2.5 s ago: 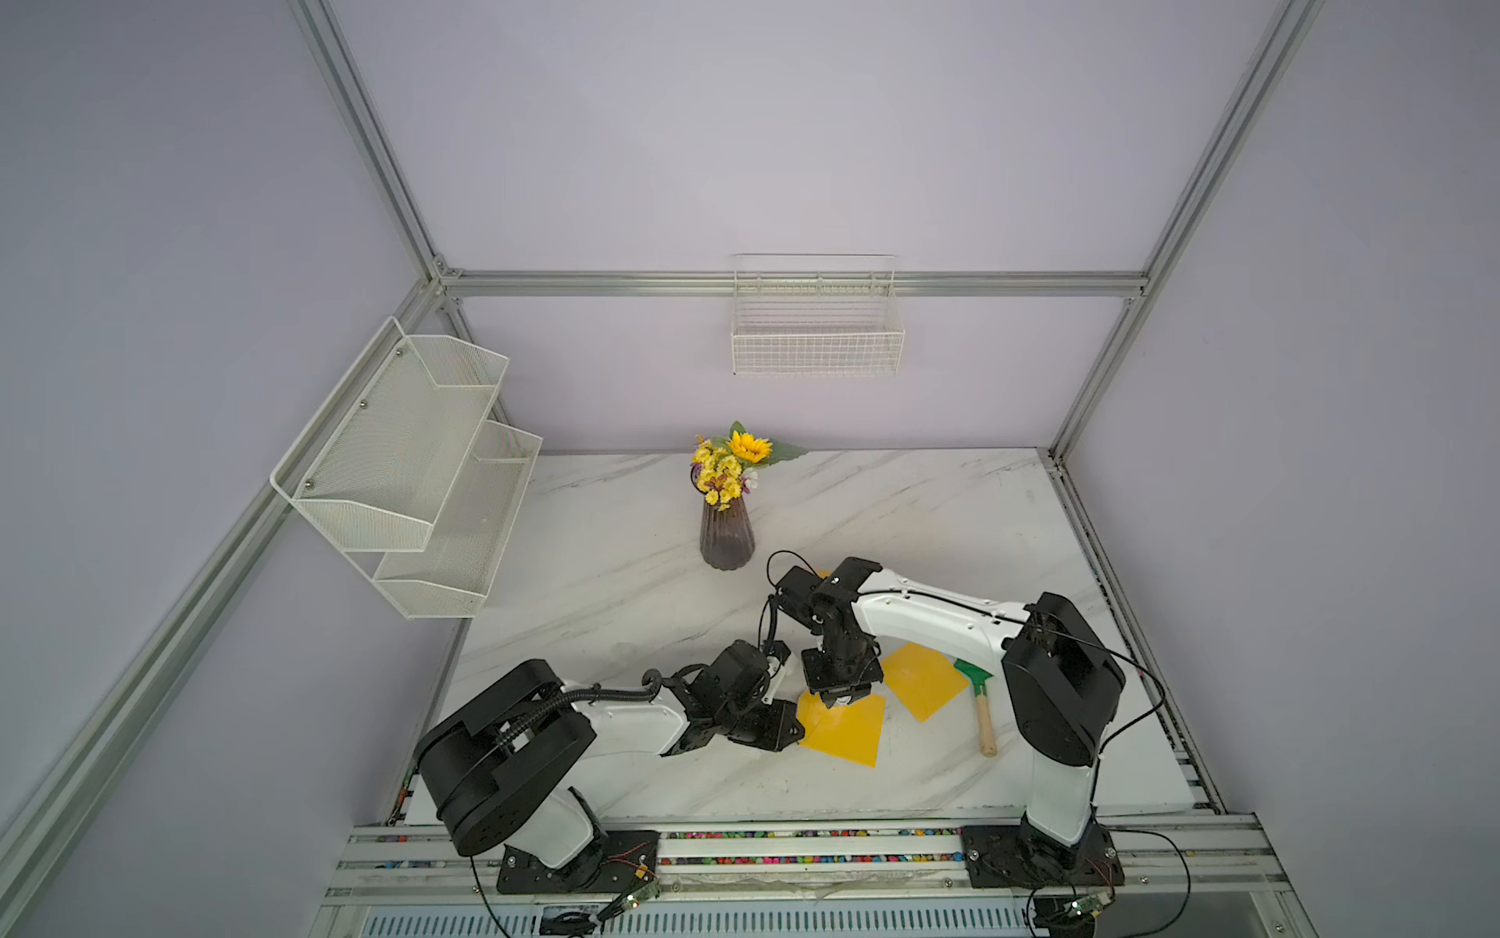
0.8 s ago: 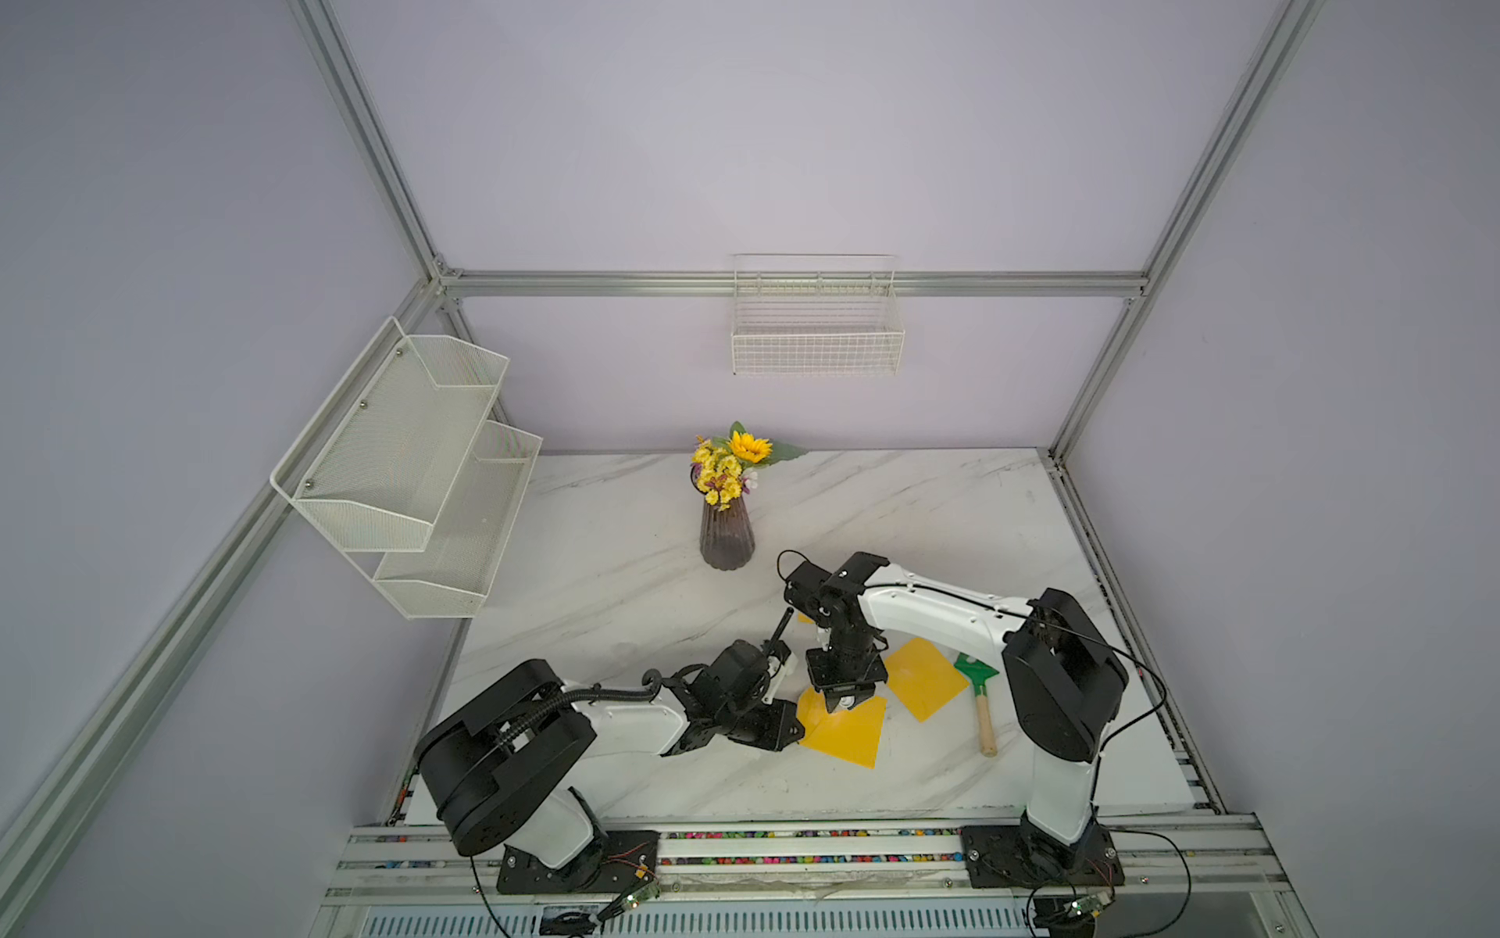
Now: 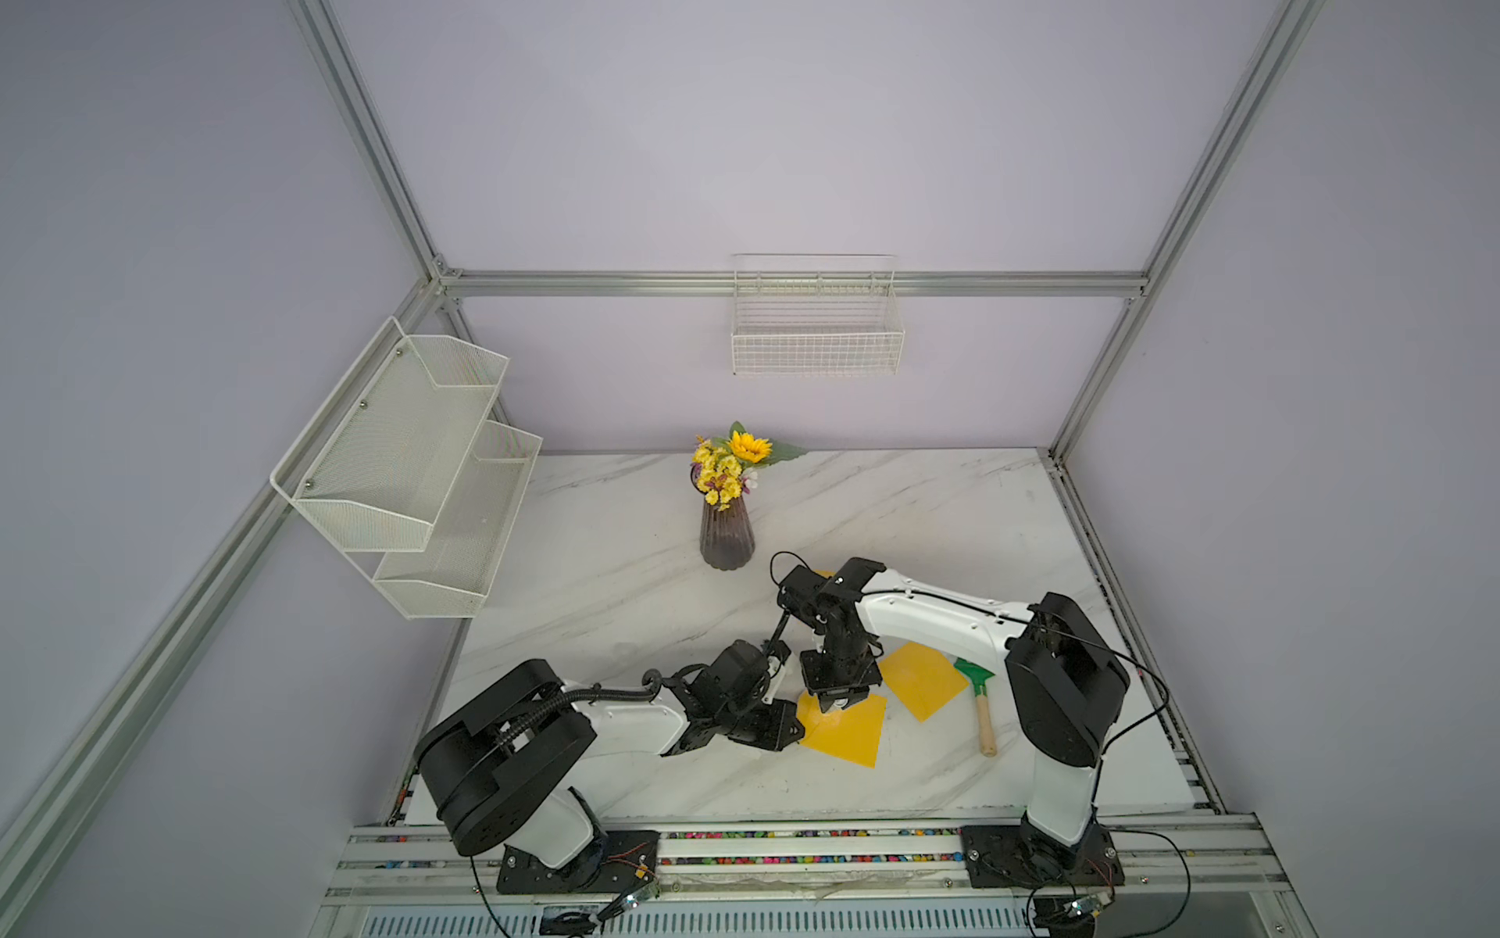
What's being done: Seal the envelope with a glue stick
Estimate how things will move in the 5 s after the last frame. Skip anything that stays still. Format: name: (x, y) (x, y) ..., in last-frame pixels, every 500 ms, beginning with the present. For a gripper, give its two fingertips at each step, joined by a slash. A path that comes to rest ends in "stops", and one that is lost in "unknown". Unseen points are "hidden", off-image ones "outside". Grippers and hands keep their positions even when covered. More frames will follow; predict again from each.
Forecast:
yellow envelope: (841, 727) (841, 727) (839, 726) (824, 726) (805, 729) (804, 729) (804, 729) (801, 729) (790, 727) stops
white glue stick: (837, 701) (833, 709) (835, 710) (864, 681) (895, 664) (903, 665) stops
robot's left gripper: (802, 734)/(802, 734) (802, 734)/(802, 734) (802, 734)/(802, 734) (781, 737)/(781, 737) (748, 715)/(768, 721) (756, 706)/(768, 709) (766, 701)/(772, 703) (763, 710)/(765, 710) (746, 709)/(746, 709) (756, 710)/(757, 711) (769, 718)/(785, 722)
robot's right gripper: (827, 707)/(844, 705) (829, 715)/(846, 713) (813, 725)/(830, 724) (844, 679)/(861, 679) (868, 663)/(884, 666) (877, 666)/(894, 669) stops

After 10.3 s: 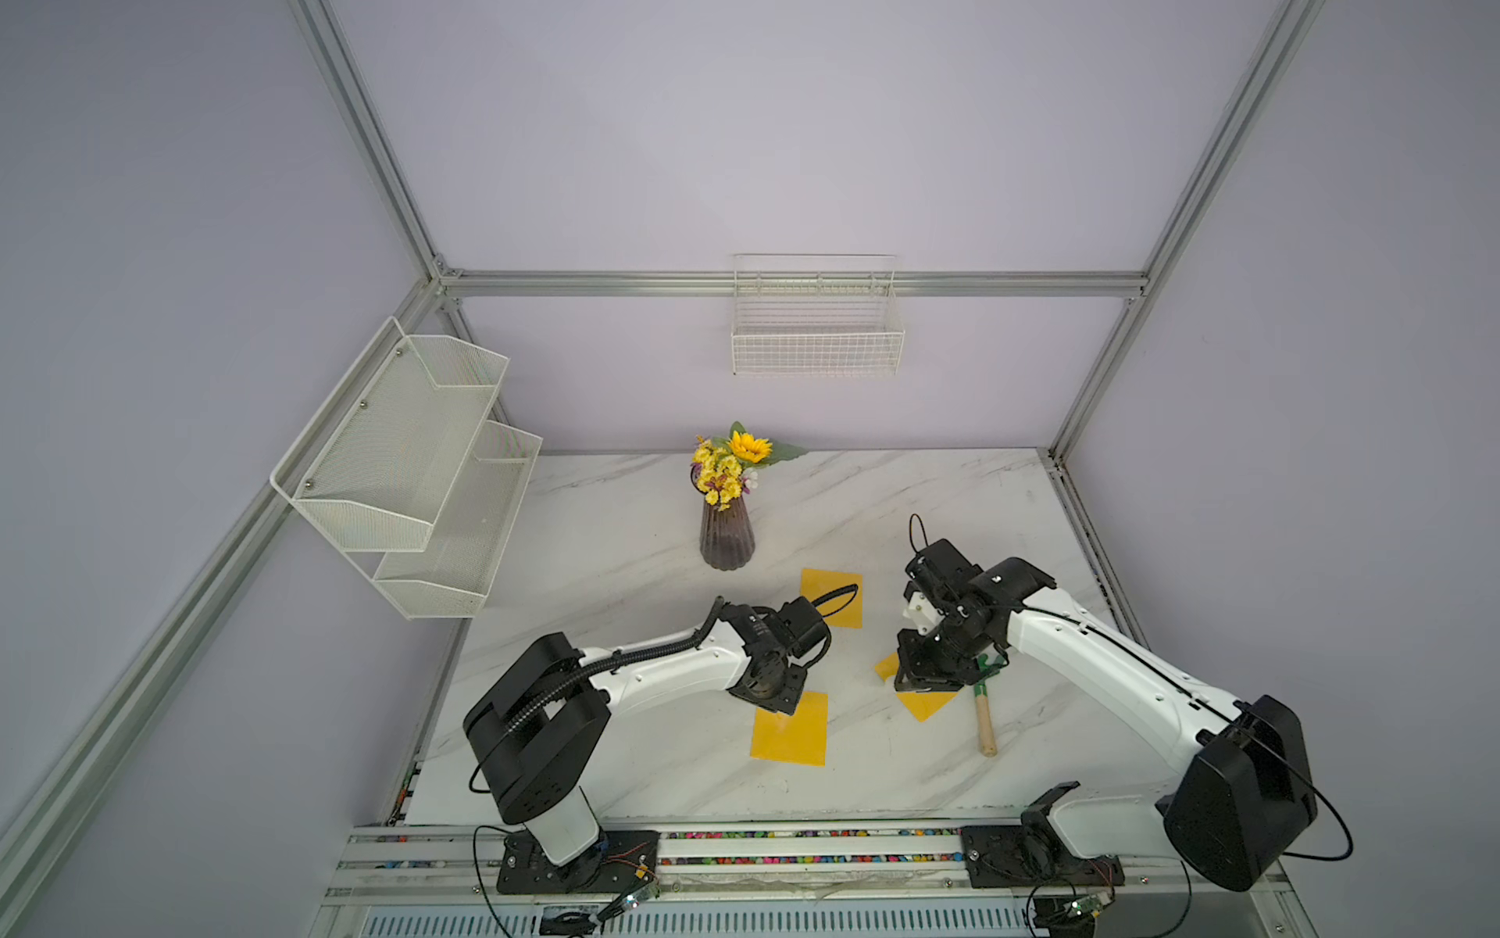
white glue stick: (923, 680) (926, 680) (928, 682) (931, 602) (933, 516) (928, 459) (910, 457) stops
robot's left gripper: (771, 695)/(775, 696) (774, 707)/(778, 709) (772, 696)/(776, 698) (772, 676)/(783, 681) (813, 529)/(847, 532) (864, 481)/(883, 490) (875, 454)/(892, 466) (899, 447)/(911, 454) (902, 446)/(911, 451) (902, 450)/(912, 454) (903, 459)/(912, 462)
robot's right gripper: (899, 687)/(915, 688) (900, 687)/(916, 688) (902, 689)/(919, 691) (904, 674)/(921, 676) (911, 529)/(924, 527) (914, 465)/(925, 451) (902, 467)/(911, 449) (892, 471)/(901, 453) (896, 474)/(905, 455) (894, 478)/(904, 459) (902, 496)/(915, 472)

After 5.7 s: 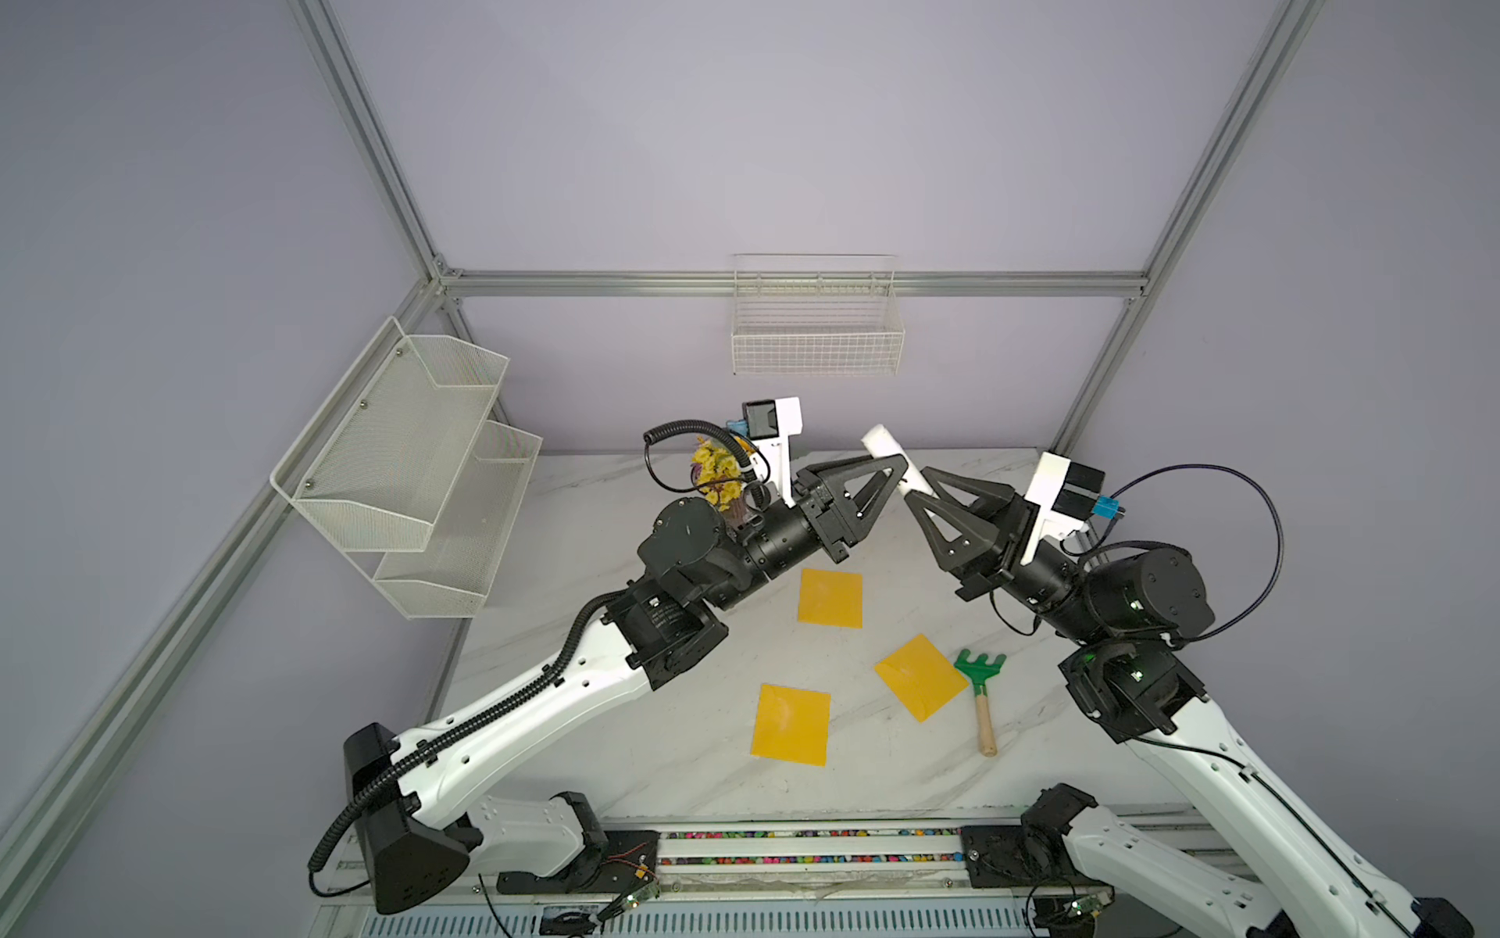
white glue stick: (900, 467) (896, 466) (892, 465) (887, 460) (881, 453) (875, 444) stops
robot's left gripper: (894, 457)/(902, 460) (890, 453)/(898, 456) (893, 453)/(901, 455) (892, 448)/(899, 452) (884, 434)/(889, 441) (878, 427)/(883, 434) stops
robot's right gripper: (907, 498)/(919, 476) (904, 492)/(910, 480) (898, 491)/(907, 475) (923, 482)/(924, 465) (932, 470)/(906, 470) (913, 476)/(899, 476) (902, 472)/(910, 453) (924, 476)/(953, 432) (916, 453)/(898, 461) stops

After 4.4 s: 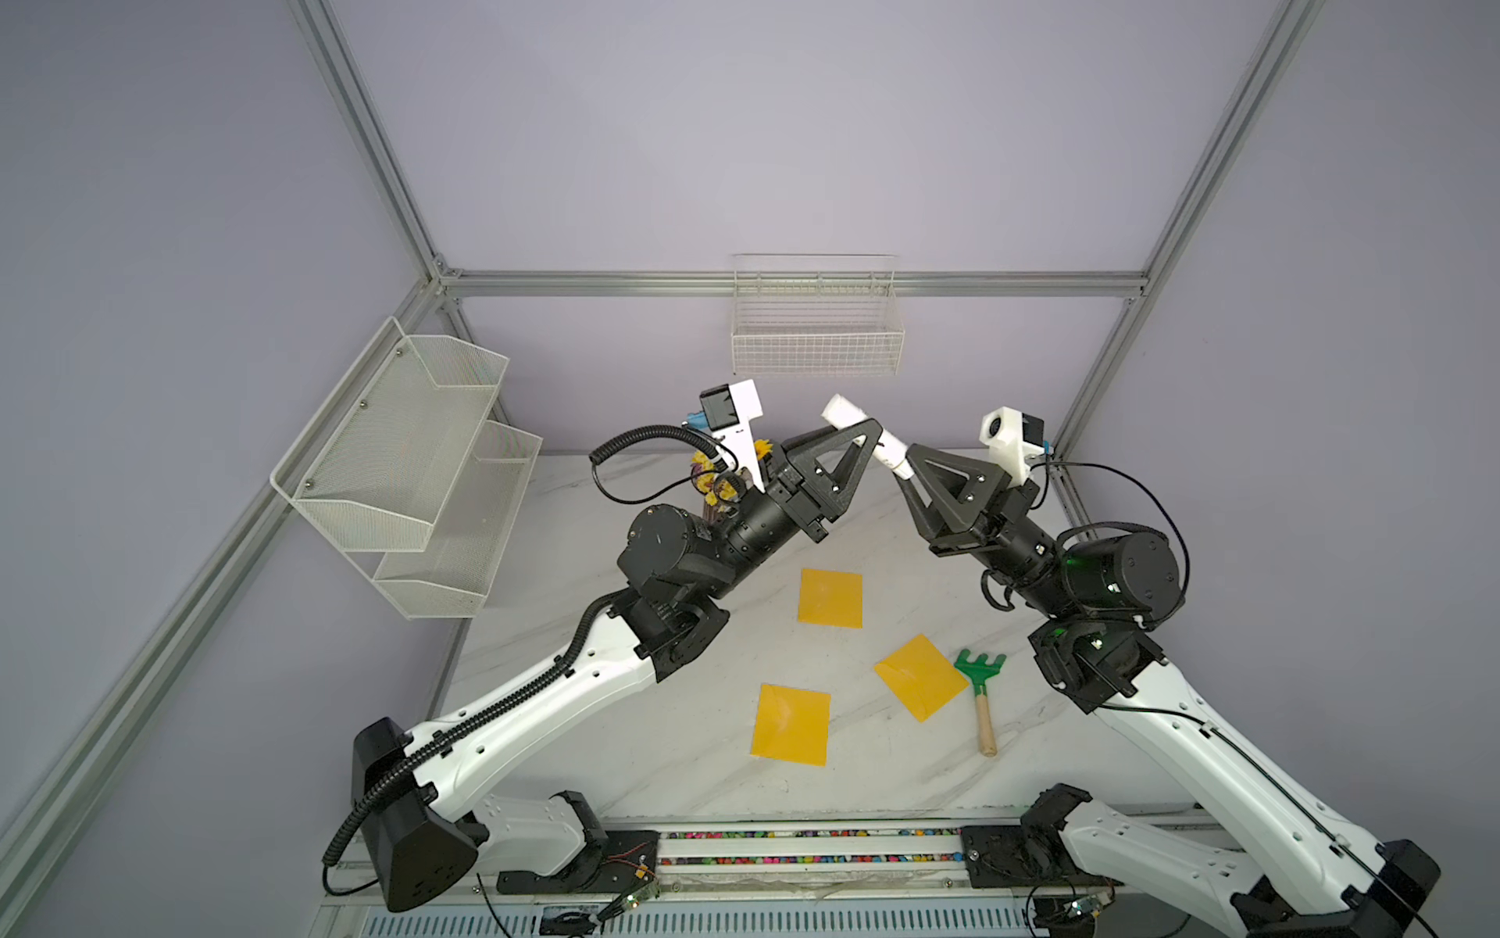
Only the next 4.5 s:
robot's right gripper: (908, 454)/(892, 462) (912, 461)/(891, 470) (913, 465)/(899, 470) (915, 484)/(926, 463) (961, 470)/(994, 429) (946, 462)/(929, 471) (928, 457)/(908, 472) (908, 446)/(889, 461) (897, 451)/(895, 452) (912, 471)/(913, 468)

